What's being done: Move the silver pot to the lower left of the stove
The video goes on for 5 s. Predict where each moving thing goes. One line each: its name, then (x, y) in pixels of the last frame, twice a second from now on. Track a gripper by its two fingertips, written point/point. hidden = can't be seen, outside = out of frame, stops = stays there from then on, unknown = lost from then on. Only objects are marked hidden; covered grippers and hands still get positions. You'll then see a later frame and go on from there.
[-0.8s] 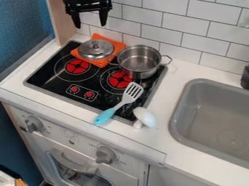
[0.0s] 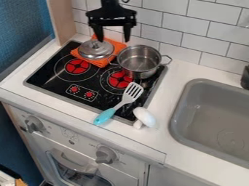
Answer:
silver pot: (139, 62) (139, 62) (139, 62) (139, 62) (136, 61) (126, 57) (99, 52) (69, 58) (49, 70) (43, 73) (45, 70)
robot gripper: (101, 42)/(127, 42) (119, 53)/(143, 56) (136, 64)/(159, 70) (145, 70)/(160, 75) (148, 70)/(157, 74) (140, 62)/(146, 65) (114, 52)/(120, 55) (87, 58)/(93, 60) (69, 70)/(75, 70) (62, 73)/(69, 74) (62, 72)/(73, 72)

